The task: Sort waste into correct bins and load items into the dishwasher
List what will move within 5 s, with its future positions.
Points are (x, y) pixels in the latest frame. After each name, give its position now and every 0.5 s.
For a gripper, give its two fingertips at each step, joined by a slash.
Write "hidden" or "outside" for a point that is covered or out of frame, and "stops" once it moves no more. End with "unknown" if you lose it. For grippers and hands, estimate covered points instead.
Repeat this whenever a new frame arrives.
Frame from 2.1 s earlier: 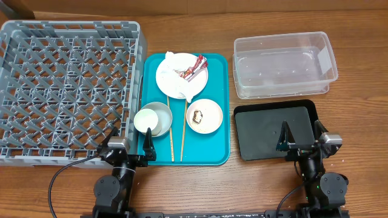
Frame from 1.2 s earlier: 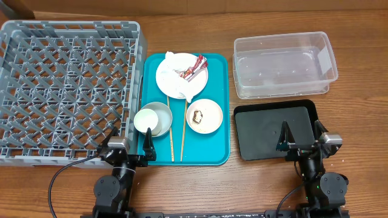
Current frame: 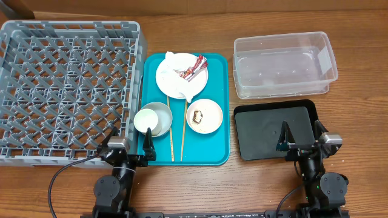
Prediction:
crumpled white napkin: (184, 90) (184, 90) (184, 90) (184, 90) (184, 90) (184, 90) (184, 90) hidden (179, 81) (222, 44) (246, 51)
robot's left gripper: (117, 128)/(148, 128) (117, 129)/(148, 128) (113, 136)/(145, 135) (113, 133)/(146, 131) (117, 132)/(149, 130) (101, 138)/(132, 128) (95, 142)/(125, 129) stops
robot's right gripper: (284, 122)/(315, 122) (283, 123)/(313, 124) (281, 120)/(312, 121) (273, 98)/(303, 100) (260, 75)/(289, 77) (226, 74)/(255, 69) (179, 75)/(206, 64) (178, 93)/(194, 87) (188, 94)/(188, 94) (232, 46)/(232, 46) (245, 39)/(270, 42)

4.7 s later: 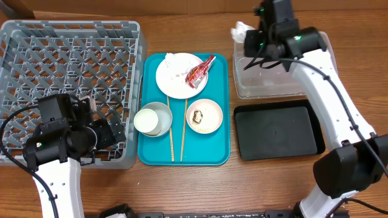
crumpled white napkin: (244, 33) (248, 59) (249, 68) (249, 68) (249, 68) (249, 68) (249, 68) hidden (249, 68) stops
red wrapper: (199, 71) (199, 71) (199, 71) (199, 71) hidden hidden (249, 67) (258, 73) stops
crumpled white napkin: (173, 67) (173, 67) (173, 67) (173, 67) (173, 68) (173, 69) (173, 69) (173, 69) (173, 69) (173, 69) (209, 54)
robot's right gripper: (252, 45)/(252, 45) (232, 35)/(254, 37) (190, 45)/(216, 43) (177, 66)/(203, 62) (185, 80)/(195, 79) (202, 71)/(202, 71) (235, 45)/(261, 51) (186, 45)/(213, 46) (167, 72)/(191, 70) (177, 82)/(179, 82) (199, 70)/(200, 70)

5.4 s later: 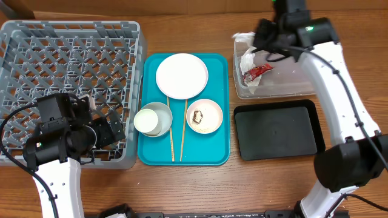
crumpled white napkin: (246, 39) (286, 73) (286, 74) (286, 74) hidden hidden hidden (286, 74) stops
small pink bowl: (204, 116) (204, 116) (204, 116) (204, 116) (204, 116) (204, 116) (204, 116) (204, 116) (206, 115) (214, 113) (236, 102)
white rice: (206, 118) (206, 118) (206, 118) (206, 118) (206, 118) (206, 118) (206, 118) (206, 118) (207, 118) (215, 116) (237, 104)
robot's left gripper: (94, 138)/(123, 126) (93, 138)/(123, 126) (97, 125)/(127, 116) (115, 122)/(146, 120) stops
robot's right gripper: (262, 41)/(262, 41) (277, 52)/(294, 59) (300, 65)/(322, 78) (305, 79)/(327, 90) (273, 94)/(296, 96) (203, 114)/(216, 108) (183, 121)/(192, 117) (186, 121)/(191, 119) (190, 122)/(191, 122) (195, 121)/(196, 121) (221, 99)/(221, 99)

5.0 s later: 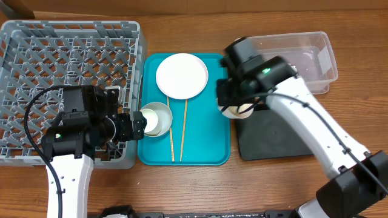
small pink bowl: (236, 102) (248, 107) (261, 111) (274, 106) (269, 99) (264, 92) (223, 97) (208, 103) (202, 109) stops
white rice: (237, 104) (254, 115) (269, 125) (272, 129) stops
robot's left gripper: (115, 124)/(145, 122) (115, 124)/(145, 122) (115, 124)/(145, 122) (115, 124)/(145, 122) (115, 124)/(145, 122) (115, 124)/(145, 122) (115, 124)/(145, 122) (115, 124)/(145, 122) (116, 120)/(146, 119) (128, 114)/(158, 115) (118, 124)/(150, 123)
robot's right gripper: (221, 99)/(221, 99) (247, 102)/(247, 102) (264, 102)/(264, 103) (285, 96)/(285, 96) (291, 94)/(291, 95) (266, 88)/(266, 88) (207, 99)/(208, 99) (189, 117)/(192, 116) (191, 118)/(199, 114) (240, 85)/(252, 85) (229, 84)/(244, 83)

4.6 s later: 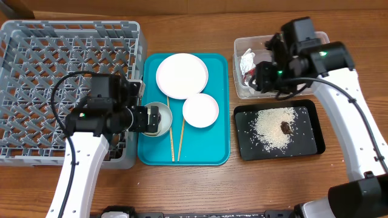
white cup: (147, 122) (147, 122) (147, 122) (151, 124) (181, 92) (220, 67) (220, 72) (216, 75) (210, 77) stops
robot's left gripper: (130, 116)/(159, 118) (112, 127)/(144, 124) (80, 144)/(109, 126) (81, 143)/(110, 126) (96, 125)/(124, 114) (146, 94)/(171, 104) (178, 82)/(195, 107) (195, 77)/(205, 112) (193, 70)/(205, 105) (191, 71)/(206, 103) (193, 65)/(207, 100)
robot's right gripper: (250, 85)/(263, 86) (212, 85)/(228, 82) (155, 112)/(167, 104) (159, 124)/(163, 121) (182, 94)/(182, 94) (237, 69)/(237, 69) (230, 77)/(230, 77) (226, 81)/(226, 81) (218, 87)/(219, 87) (222, 85)/(222, 85) (223, 86)/(223, 86)

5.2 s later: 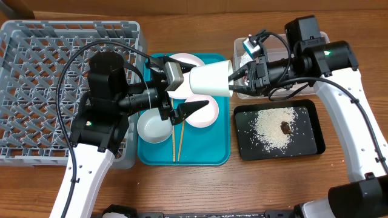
white cup: (212, 79) (206, 81) (206, 81) (207, 83) (201, 80) (188, 71) (145, 89) (101, 107) (77, 121) (78, 128) (78, 129)
robot's left gripper: (195, 68)/(207, 100) (197, 63)/(211, 91) (204, 66)/(212, 93) (205, 76)/(208, 96) (207, 78)/(208, 93) (184, 68)/(187, 79) (149, 88)/(162, 87) (79, 113)/(97, 103) (67, 126)/(85, 116) (67, 134)/(94, 119) (71, 117)/(99, 102)
robot's right gripper: (222, 87)/(222, 87) (215, 90)/(215, 90) (215, 89)/(215, 89) (214, 89)/(214, 89) (214, 89)/(214, 89) (221, 81)/(224, 84) (270, 79)/(281, 84) (314, 92)/(326, 99) (318, 94)/(331, 101) (314, 92)/(333, 103) (304, 85)/(330, 102)

